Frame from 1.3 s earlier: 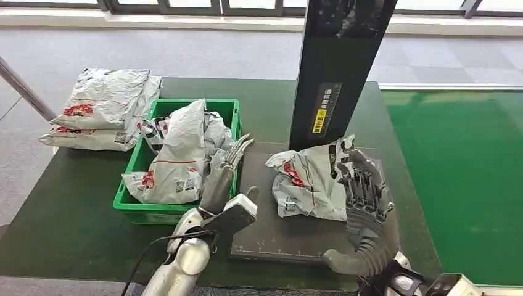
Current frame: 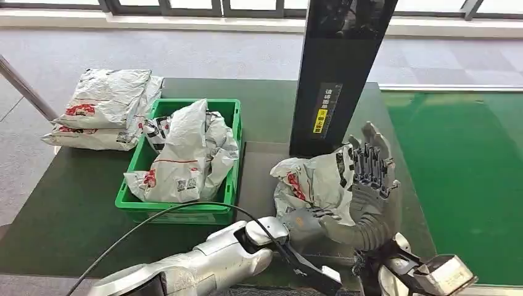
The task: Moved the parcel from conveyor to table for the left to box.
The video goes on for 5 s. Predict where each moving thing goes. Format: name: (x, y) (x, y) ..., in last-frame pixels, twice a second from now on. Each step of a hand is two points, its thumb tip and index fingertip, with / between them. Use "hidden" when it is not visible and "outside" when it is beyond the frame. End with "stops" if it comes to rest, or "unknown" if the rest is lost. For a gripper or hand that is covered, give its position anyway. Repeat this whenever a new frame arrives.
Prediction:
crumpled white plastic parcel: (316, 184) (312, 183) (307, 181) (302, 180) (298, 178) (296, 182) (295, 183) (298, 174) (277, 134) (239, 94) (208, 117)
left robot hand: (329, 248)/(345, 218) (328, 232)/(343, 201) (326, 216)/(341, 183) (322, 203)/(337, 165) (310, 197)/(323, 147) (295, 198)/(303, 160) (288, 197)/(294, 170) (288, 185)/(294, 160) (262, 147)/(262, 123) (223, 110)/(214, 88) (197, 130)/(188, 114)
right robot hand: (321, 222)/(368, 123) (317, 222)/(362, 123) (313, 222)/(356, 123) (308, 222)/(348, 123) (297, 220)/(330, 121) (290, 226)/(320, 126) (287, 228)/(319, 129) (291, 233)/(324, 133) (295, 239)/(330, 138) (298, 244)/(334, 143) (299, 254)/(337, 150)

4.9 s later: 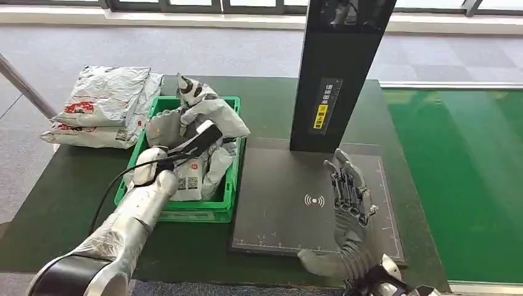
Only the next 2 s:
crumpled white plastic parcel: (209, 114) (203, 129) (200, 134) (196, 136) (193, 137)
left robot hand: (199, 126)/(190, 110) (190, 144)/(183, 128) (184, 151)/(173, 132) (171, 156)/(152, 126) (141, 160)/(106, 129)
right robot hand: (299, 253)/(337, 150) (299, 254)/(336, 150) (299, 247)/(337, 147) (301, 246)/(339, 147) (303, 241)/(343, 145)

